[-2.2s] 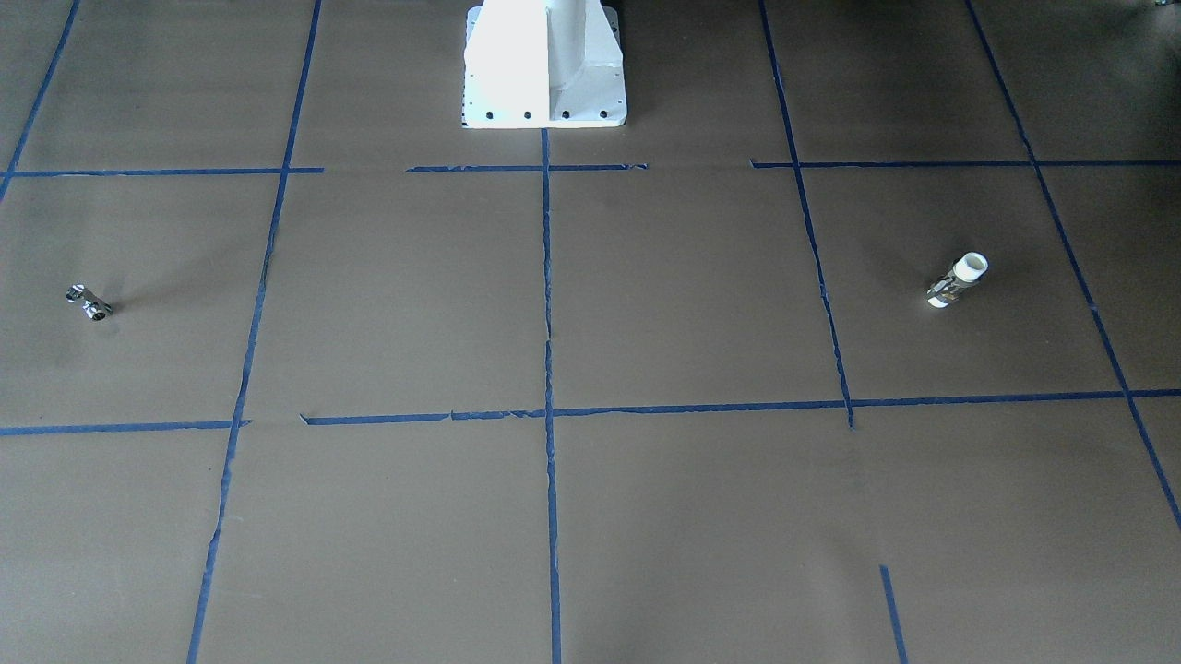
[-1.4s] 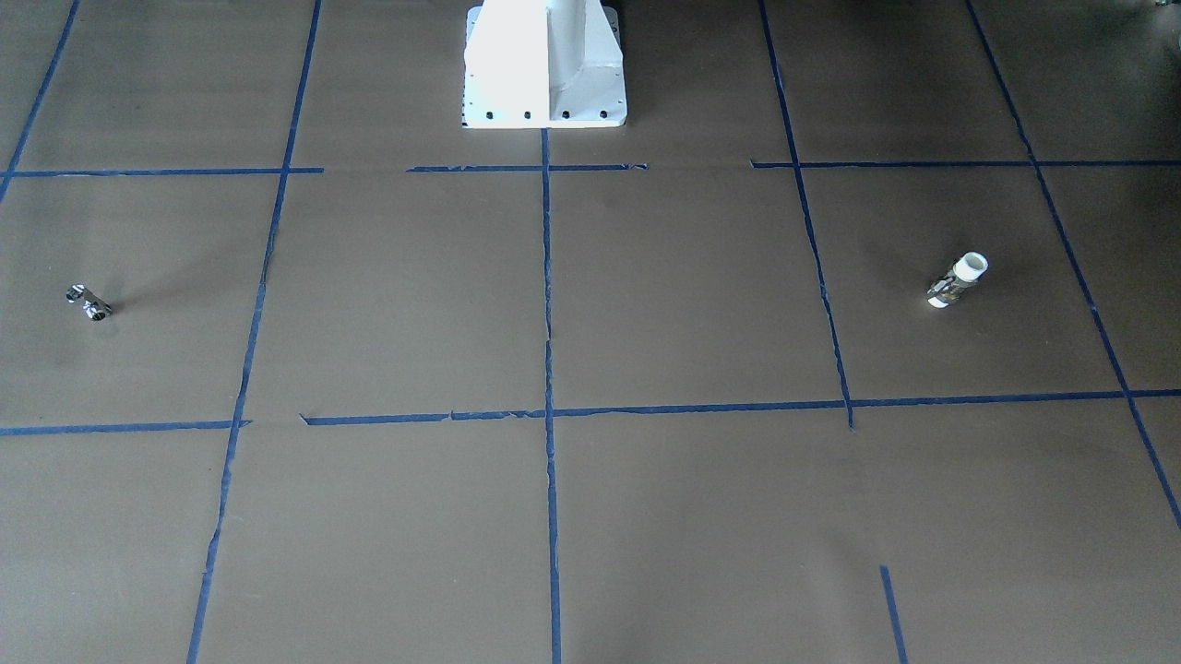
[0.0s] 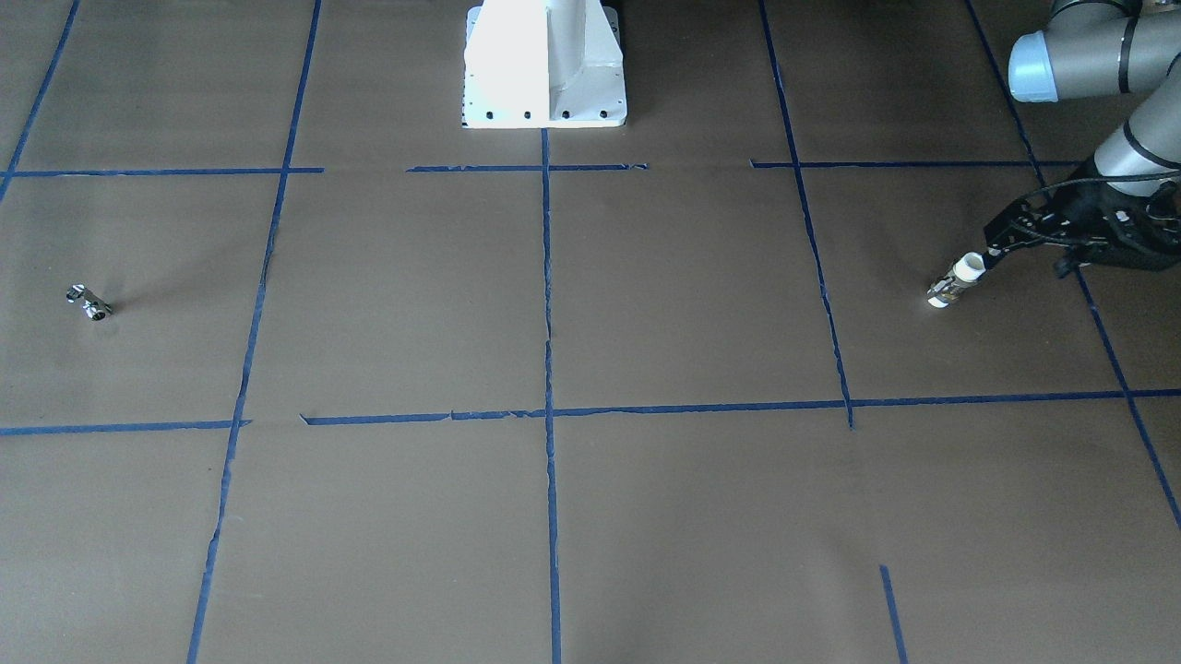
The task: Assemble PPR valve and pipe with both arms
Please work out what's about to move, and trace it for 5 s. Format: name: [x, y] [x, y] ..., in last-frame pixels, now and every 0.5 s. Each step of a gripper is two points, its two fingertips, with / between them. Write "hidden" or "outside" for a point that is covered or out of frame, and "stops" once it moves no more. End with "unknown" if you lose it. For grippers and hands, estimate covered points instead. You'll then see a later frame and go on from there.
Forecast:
white and brass PPR valve: [956, 280] [956, 280] [956, 280] [936, 272] [916, 263] [868, 259] [740, 271] [613, 283] [552, 286] stops
robot's left gripper: [1059, 273]/[992, 265] [1003, 266]/[940, 260] [1006, 264]/[942, 259] [993, 266]/[948, 263] [974, 257]/[950, 255] [892, 233]/[865, 235] [704, 224]/[679, 231] [589, 260]/[566, 270] [562, 269]/[539, 278] stops

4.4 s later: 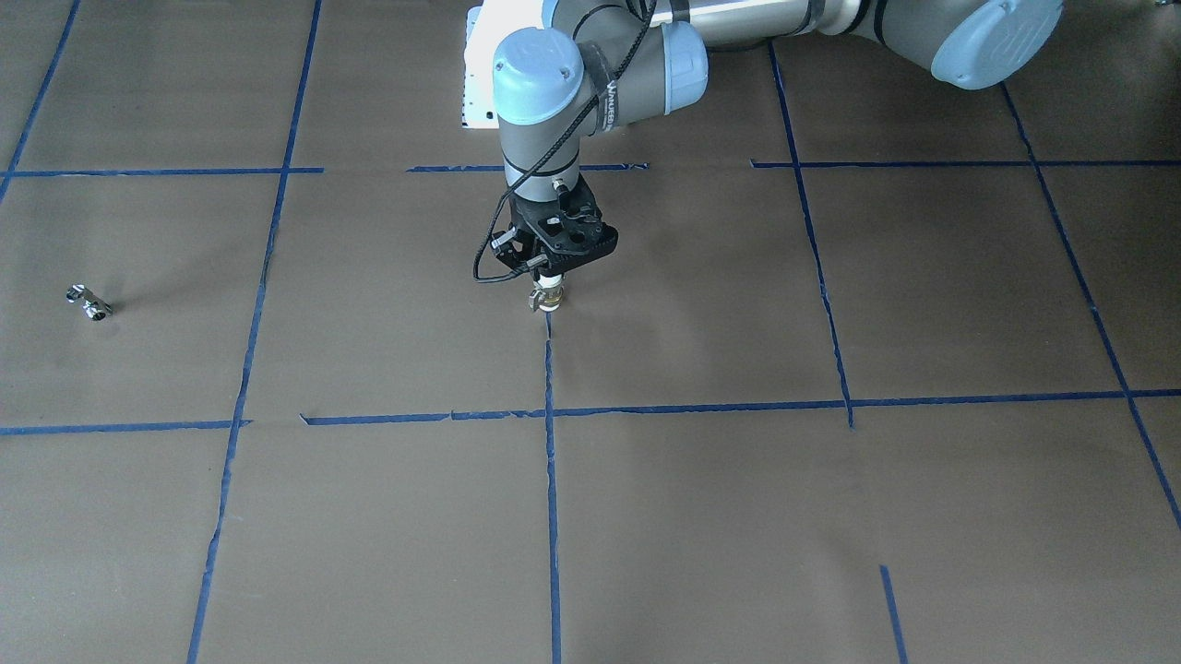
robot's left gripper: [560, 267]/[538, 276] [560, 266]/[537, 275] [570, 258]/[518, 271] [654, 254]/[586, 257] [829, 260]/[757, 249] [1130, 260]/[1052, 244] outside outside stops
robot's right gripper: outside outside outside outside outside outside outside [80, 279]/[1, 289] [99, 297]/[28, 310] [107, 295]/[43, 307] [97, 301]/[71, 306]

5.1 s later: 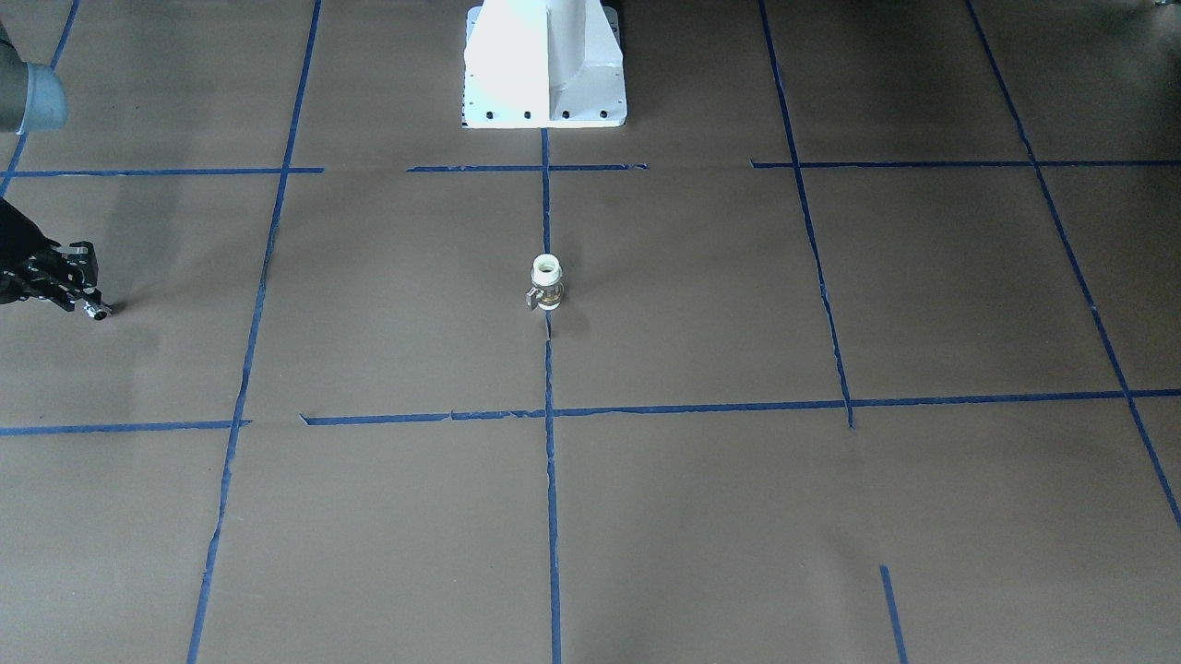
small chrome pipe fitting: [89, 303] [138, 301] [213, 294] [348, 272] [484, 250] [510, 251] [530, 253] [544, 255] stops
robot's right gripper: [96, 301]/[74, 306] [118, 299]/[95, 304] [239, 294]/[214, 298] [405, 274]/[381, 275] [502, 251]/[479, 252] [553, 250]/[531, 252] [559, 255]/[536, 256] stops

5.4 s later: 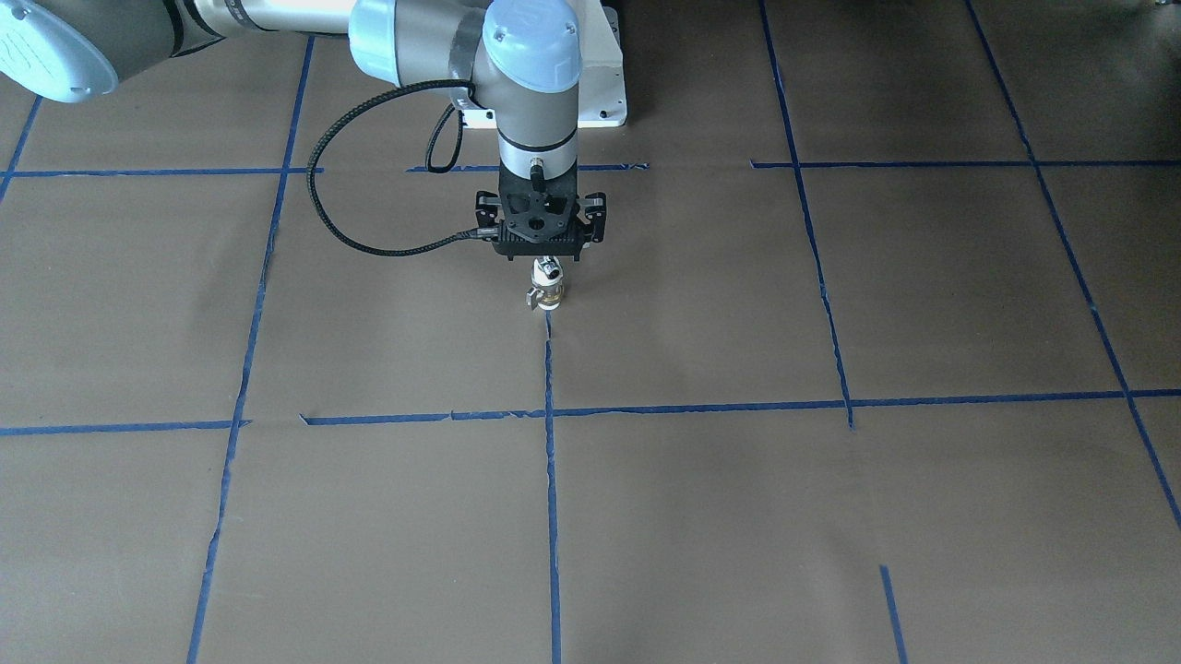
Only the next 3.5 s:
robot's right gripper: [574, 260]/[515, 260] [567, 271]/[494, 272] [431, 342]/[347, 352] [147, 400]/[50, 429] outside outside outside outside

